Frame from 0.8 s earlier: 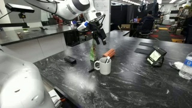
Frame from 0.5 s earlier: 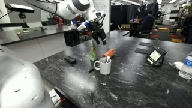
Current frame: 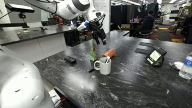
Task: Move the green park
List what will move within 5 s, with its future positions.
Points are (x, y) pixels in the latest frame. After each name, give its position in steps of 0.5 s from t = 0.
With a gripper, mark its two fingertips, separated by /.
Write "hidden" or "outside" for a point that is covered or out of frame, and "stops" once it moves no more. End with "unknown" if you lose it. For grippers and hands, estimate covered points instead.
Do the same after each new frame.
green snack pouch: (93, 51) (93, 51) (93, 51) (93, 51) (93, 51) (93, 51) (94, 51) (97, 48) (110, 37) (130, 42) (143, 55)
robot gripper: (98, 44)/(105, 44) (102, 39)/(111, 39) (96, 39)/(106, 39) (90, 39)/(101, 39) (84, 40)/(96, 39) (88, 45)/(97, 44) (92, 45)/(96, 45) (95, 42)/(97, 42) (109, 30)/(110, 30) (129, 34)/(131, 33) (143, 46)/(145, 45)

